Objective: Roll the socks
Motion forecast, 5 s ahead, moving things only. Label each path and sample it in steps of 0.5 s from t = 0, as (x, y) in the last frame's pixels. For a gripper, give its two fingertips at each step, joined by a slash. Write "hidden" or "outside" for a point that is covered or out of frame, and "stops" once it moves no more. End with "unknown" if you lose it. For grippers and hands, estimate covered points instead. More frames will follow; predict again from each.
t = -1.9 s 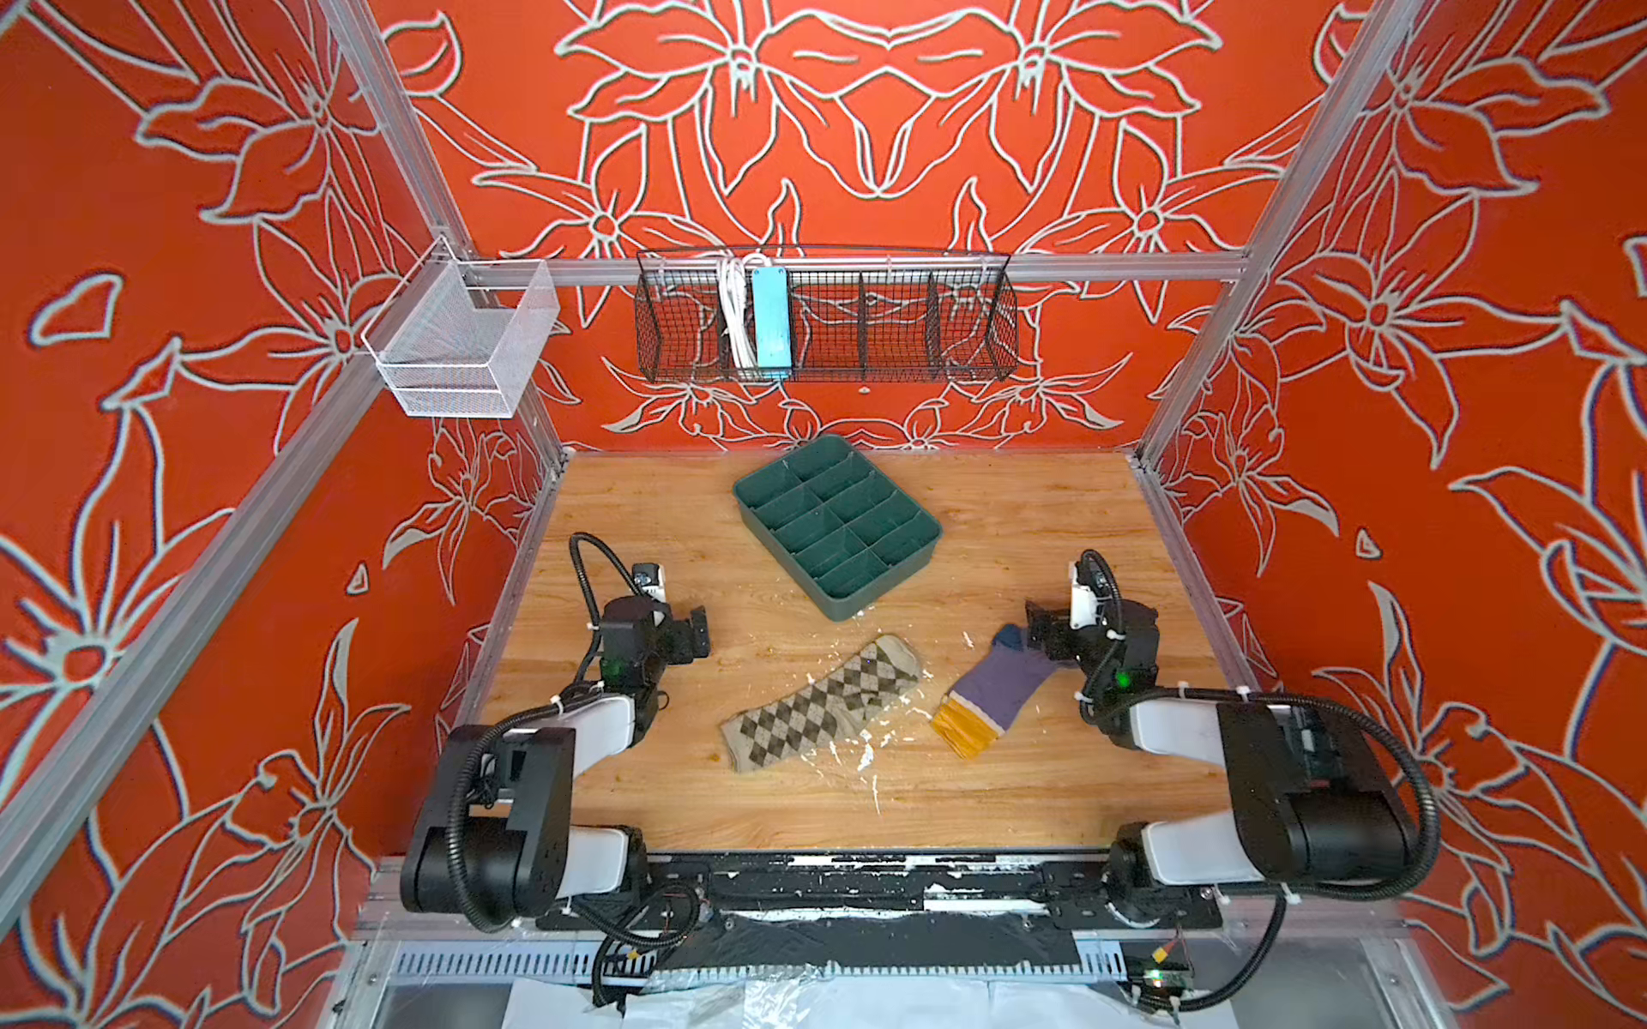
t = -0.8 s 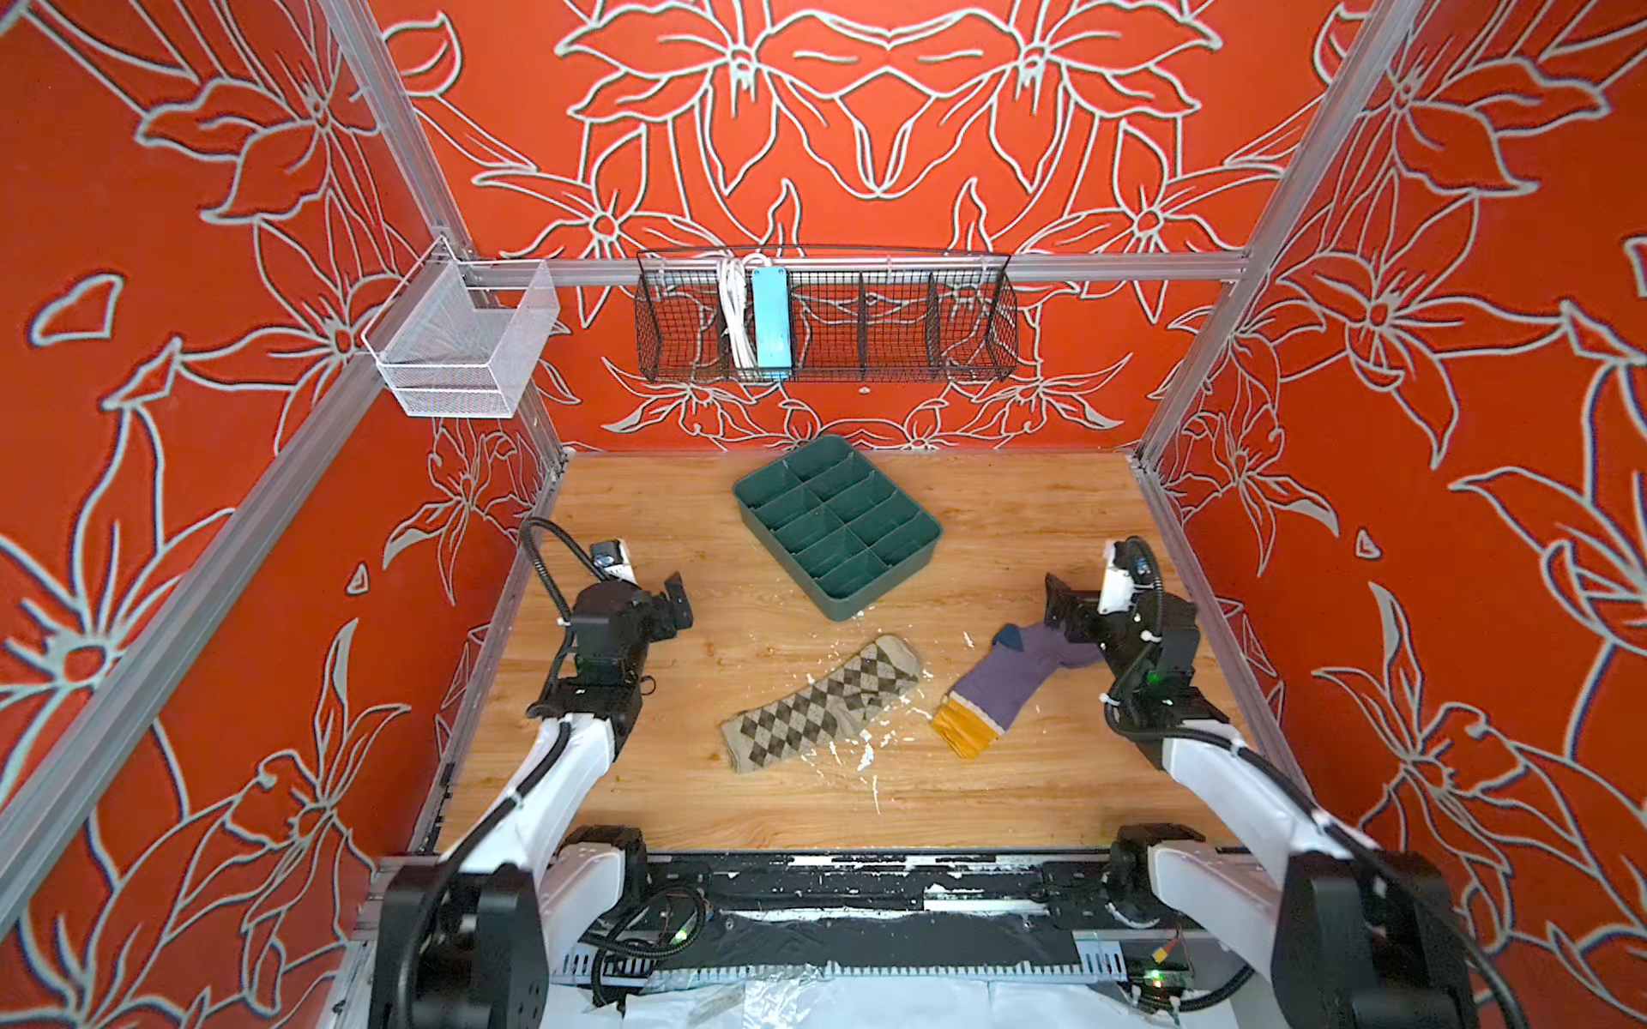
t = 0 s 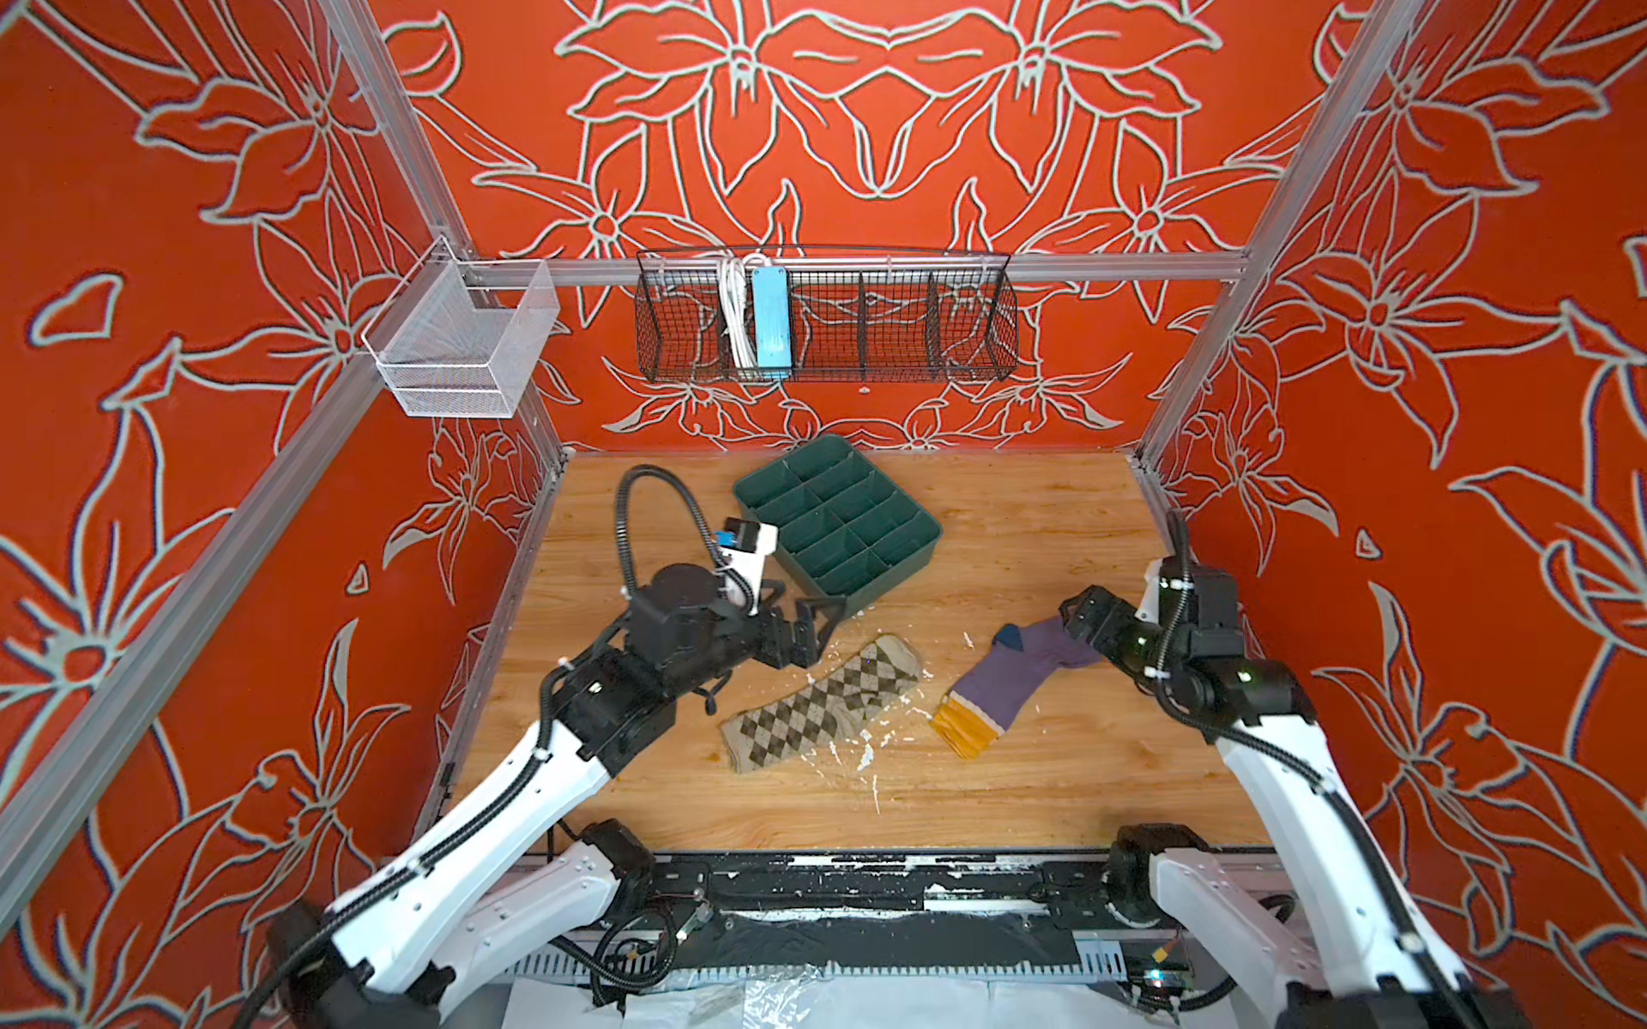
purple sock with yellow cuff: (1006, 679) (1006, 679) (1000, 653) (998, 643) (998, 643) (998, 643) (998, 638) stops
left gripper: (841, 605)/(821, 648) (901, 668)/(878, 711) (895, 694)/(867, 734) (920, 750)/(906, 789) (983, 738)/(975, 777) (991, 733)/(986, 767) (993, 723)/(980, 756) (982, 696)/(965, 716) (977, 680)/(964, 700) stops
right gripper: (1076, 597)/(1063, 625) (1059, 609)/(1047, 633) (1025, 550)/(1008, 573) (1076, 522)/(1049, 543) (1114, 574)/(1091, 584) (1117, 571)/(1096, 584) (1109, 587)/(1125, 628) (1104, 628)/(1110, 683) (1050, 687)/(1046, 725) (1006, 716)/(1019, 753) (995, 709)/(1008, 747)

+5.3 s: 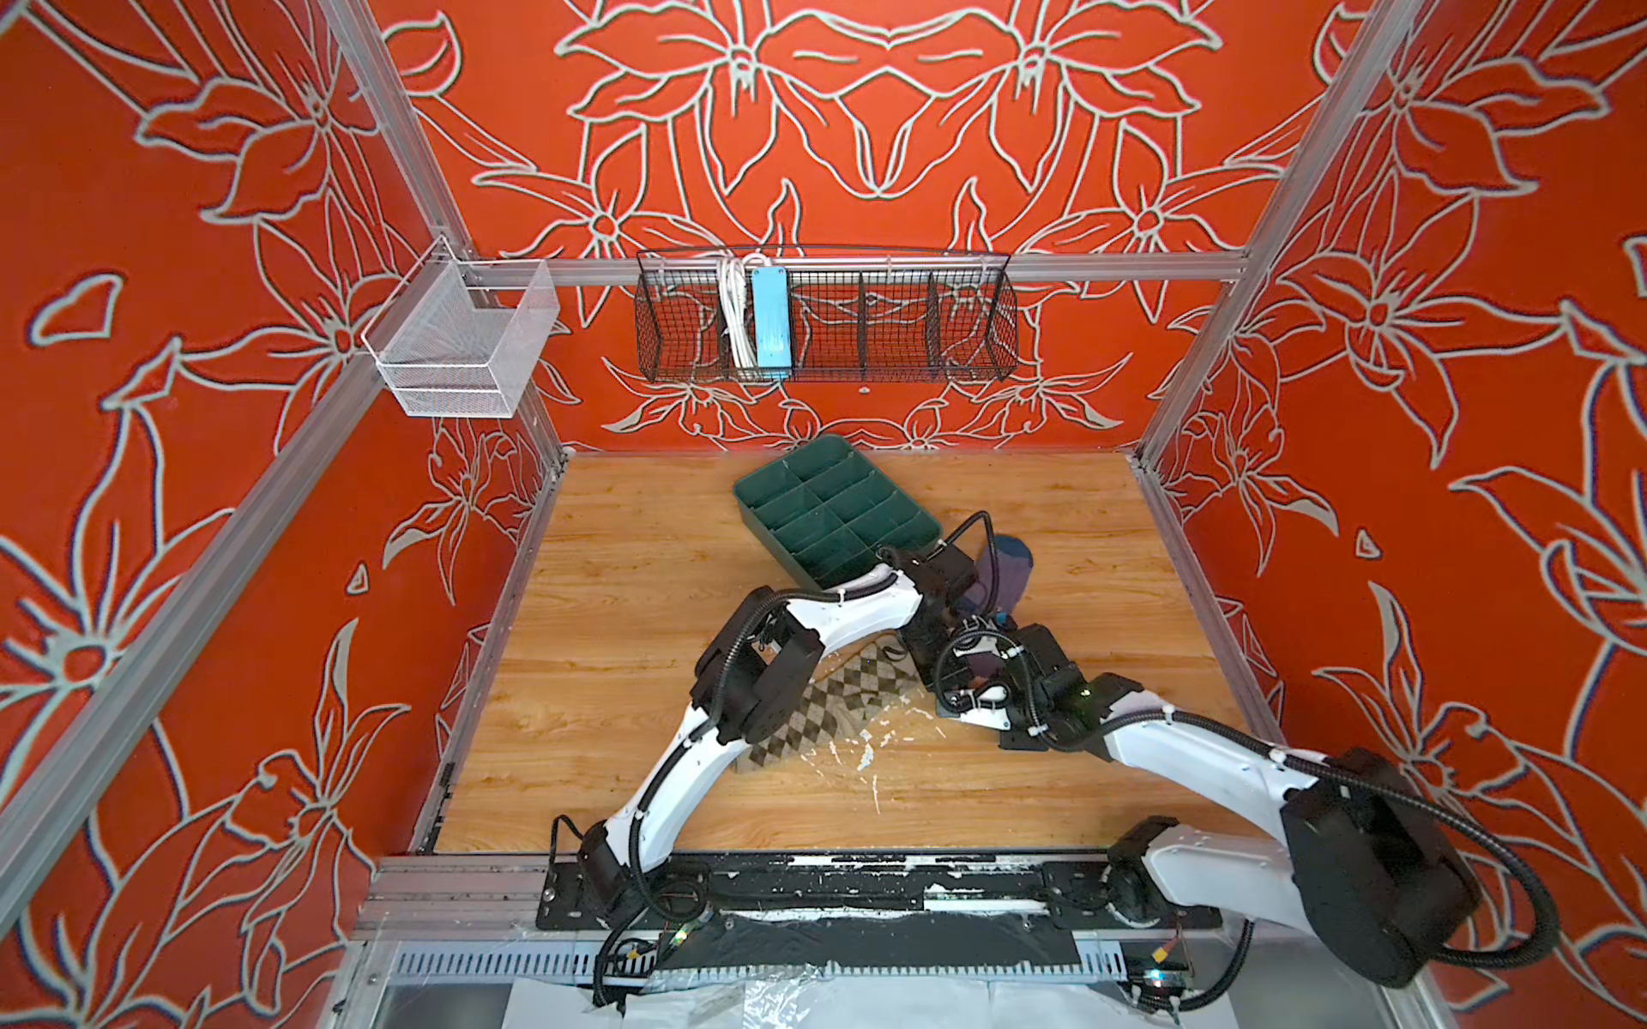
purple sock with yellow cuff: (993, 628) (986, 641) (978, 656) (973, 662) (973, 665) (973, 666) (973, 668) (978, 669) (990, 662) stops
left gripper: (963, 677)/(947, 700) (929, 664)/(906, 692) (871, 691)/(843, 727) (896, 773)/(876, 809) (928, 758)/(911, 794) (946, 741)/(932, 774) (956, 733)/(938, 764) (958, 742)/(937, 766) (972, 726)/(956, 740) stops
right gripper: (988, 705)/(1001, 743) (983, 713)/(1001, 749) (972, 730)/(992, 761) (955, 730)/(968, 755) (956, 731)/(969, 756) (960, 722)/(976, 745) (979, 704)/(999, 726) (1028, 681)/(1041, 704) (1082, 674)/(1071, 702) (1037, 747)/(1050, 781) (994, 744)/(1014, 777)

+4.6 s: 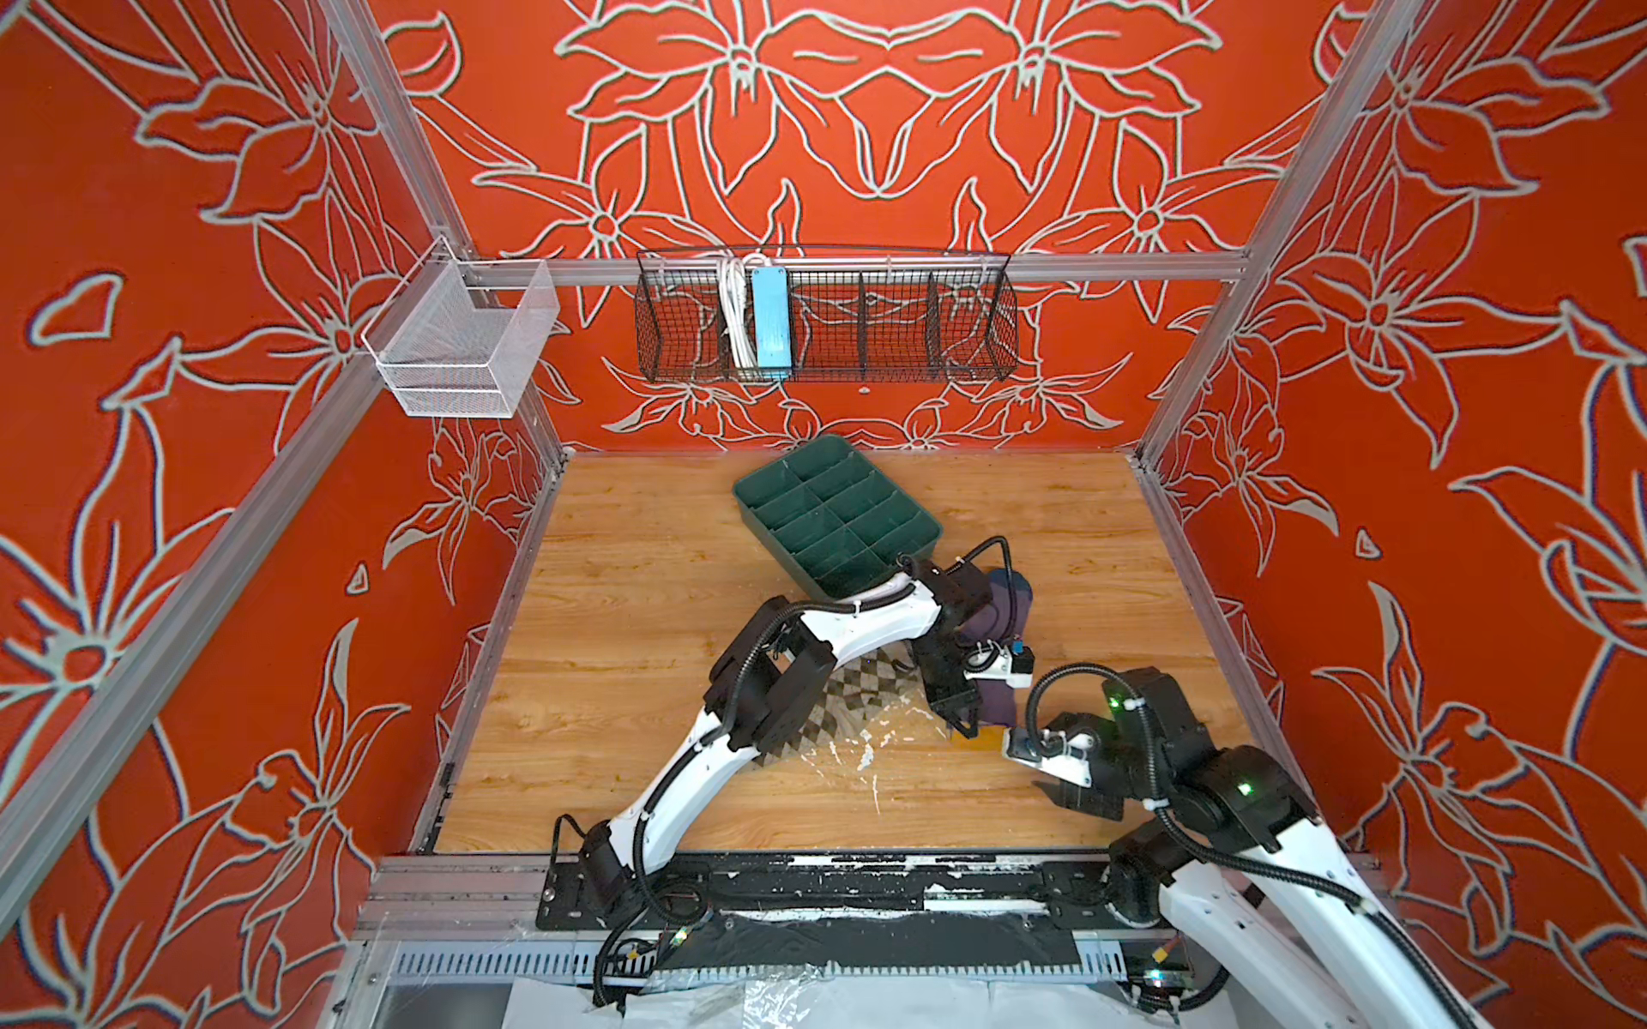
purple sock with yellow cuff: (993, 659) (993, 659) (989, 662) (979, 672) (969, 684) (965, 695) (966, 695) (970, 693) (974, 696) (984, 698) (990, 691)
left gripper: (980, 723)/(968, 738) (973, 715)/(957, 731) (963, 704)/(946, 721) (916, 634)/(881, 660) (890, 681)/(855, 717) (902, 788)/(883, 829) (934, 777)/(919, 814) (952, 781)/(936, 814) (966, 785)/(946, 818) (976, 782)/(956, 802) (982, 767)/(966, 782)
right gripper: (1027, 756)/(1045, 790) (986, 741)/(1006, 774) (980, 751)/(1006, 784) (978, 763)/(1005, 795) (969, 771)/(990, 801) (957, 772)/(973, 801) (960, 766)/(977, 792) (968, 760)/(988, 782) (998, 726)/(1018, 752) (1057, 647)/(1073, 689) (1060, 694)/(1065, 730)

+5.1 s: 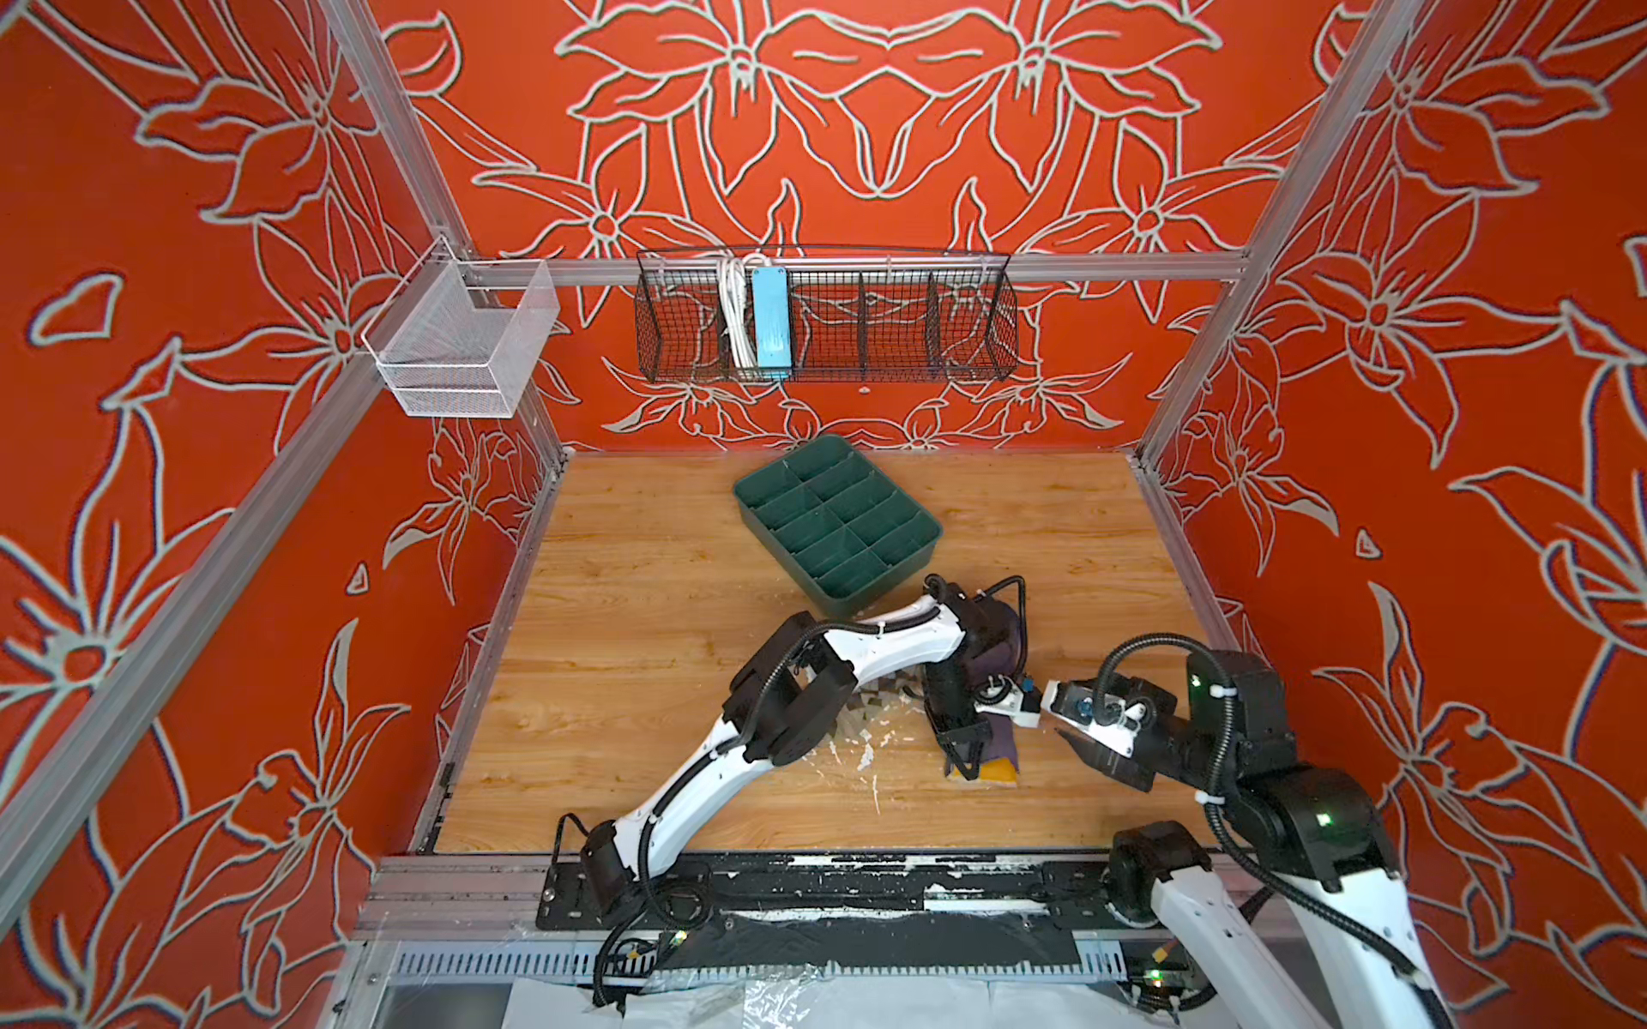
left gripper: (983, 764)/(968, 779) (975, 744)/(958, 759) (966, 729)/(948, 744) (957, 696)/(933, 719) (900, 677)/(859, 707) (891, 741)/(856, 779) (937, 790)/(916, 828) (968, 785)/(952, 815) (983, 772)/(971, 803) stops
right gripper: (1058, 710)/(1060, 743) (1014, 752)/(1028, 785) (986, 774)/(1010, 808) (981, 776)/(1007, 808) (977, 777)/(1003, 808) (972, 771)/(992, 797) (973, 754)/(988, 777) (978, 751)/(996, 774) (984, 747)/(1004, 770) (1000, 740)/(1023, 765) (1028, 652)/(1047, 686)

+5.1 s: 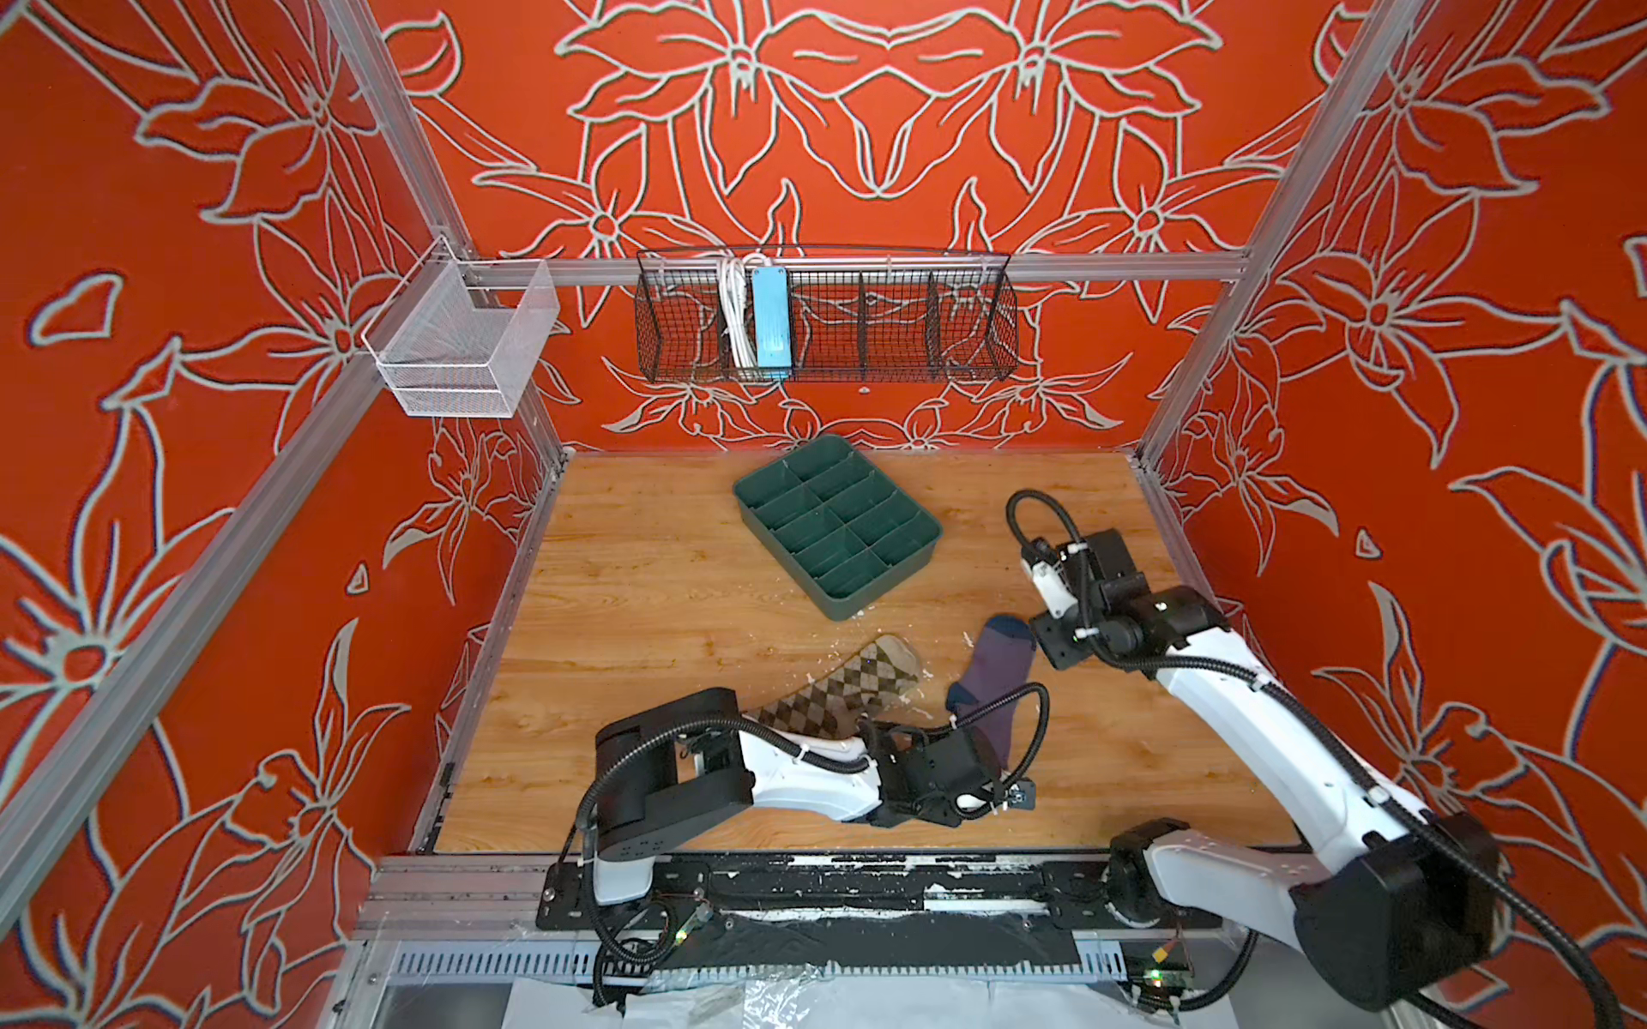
purple sock with yellow cuff: (988, 697) (987, 697) (975, 696) (956, 695) (962, 698) (974, 699) (973, 697) (966, 693) (961, 692) (953, 693) (944, 696)
left gripper: (991, 777)/(975, 808) (991, 780)/(974, 811) (988, 786)/(968, 814) (984, 792)/(961, 812) (988, 778)/(966, 796) (986, 770)/(970, 786) (977, 758)/(959, 773) (966, 734)/(948, 749) (959, 723)/(940, 739) (936, 703)/(912, 722) (890, 671)/(861, 696)
right gripper: (1034, 630)/(1053, 666) (1011, 635)/(1021, 669) (974, 655)/(987, 683) (950, 625)/(959, 655) (987, 568)/(980, 605) (1072, 643)/(1058, 673) (1014, 751)/(1030, 786) (979, 789)/(1004, 823) (966, 785)/(992, 818) (959, 785)/(985, 819) (951, 781)/(978, 814)

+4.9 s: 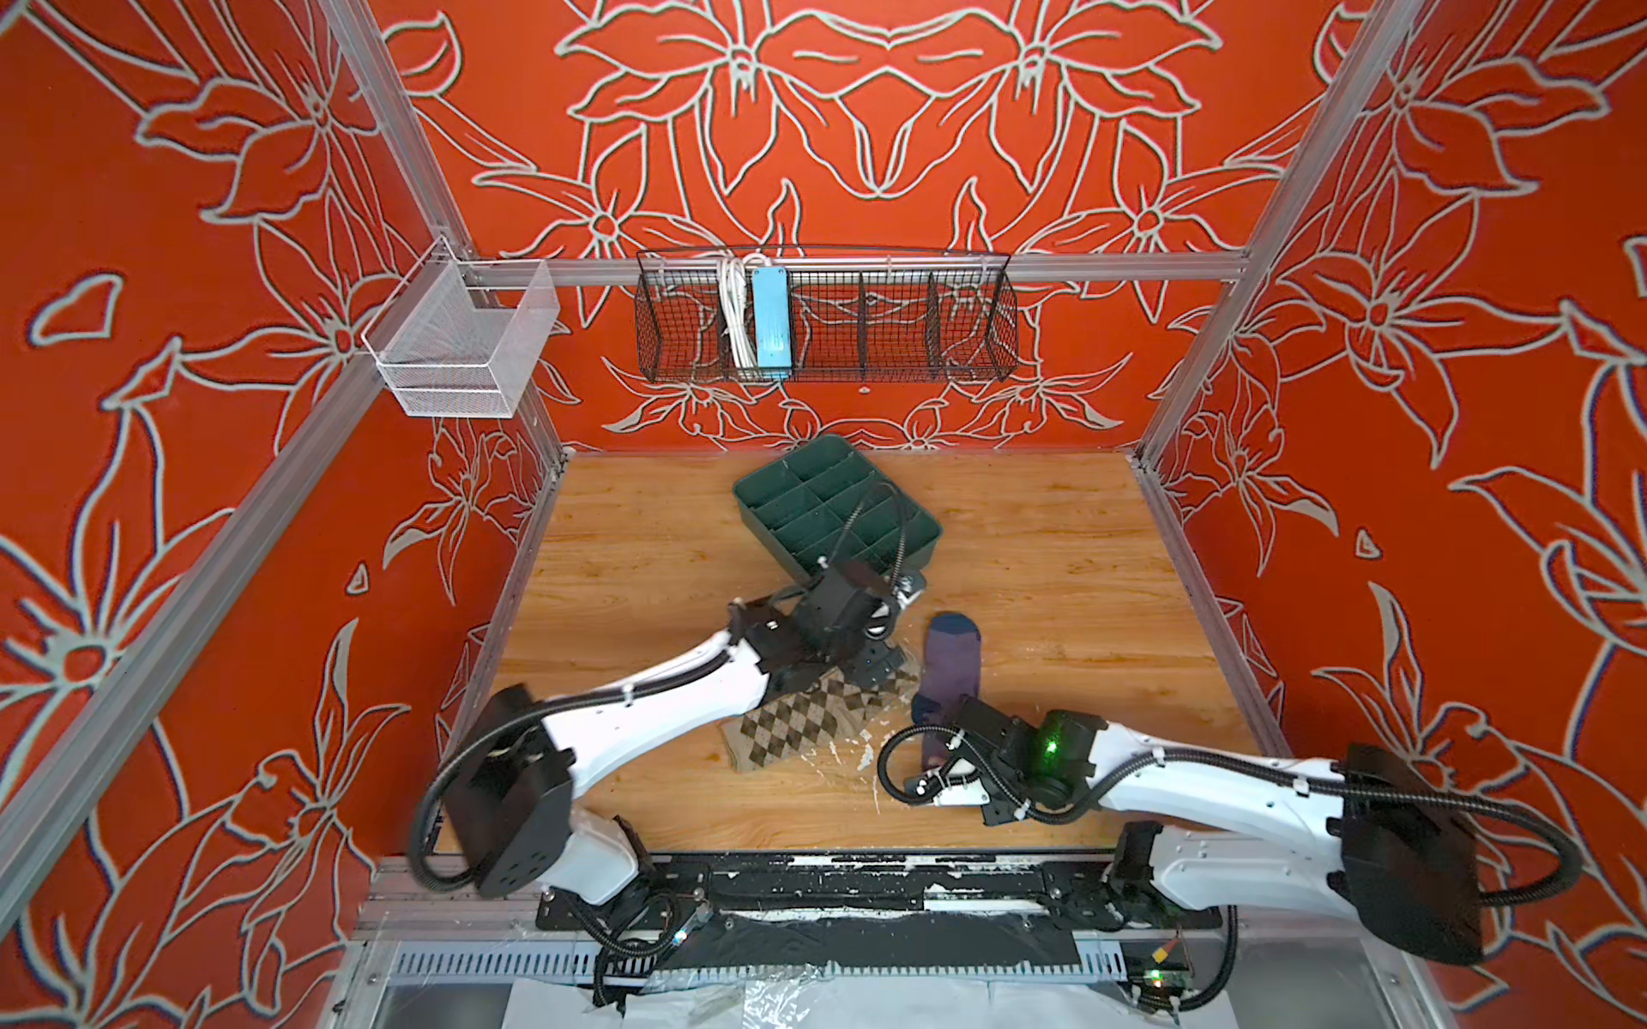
left gripper: (901, 664)/(872, 687) (856, 701)/(826, 732) (918, 762)/(899, 795) (943, 782)/(928, 817) (935, 778)/(917, 812) (935, 774)/(914, 805) (948, 776)/(927, 807) (949, 778)/(928, 808) (947, 764)/(926, 785) (947, 751)/(931, 766) (942, 749)/(926, 761)
right gripper: (957, 785)/(983, 821) (930, 766)/(958, 789) (937, 753)/(961, 776) (939, 747)/(963, 770) (941, 745)/(964, 768) (942, 743)/(965, 767) (942, 739)/(965, 762) (982, 680)/(1007, 706) (1052, 638)/(1051, 662) (1051, 702)/(1042, 736) (988, 777)/(1009, 813)

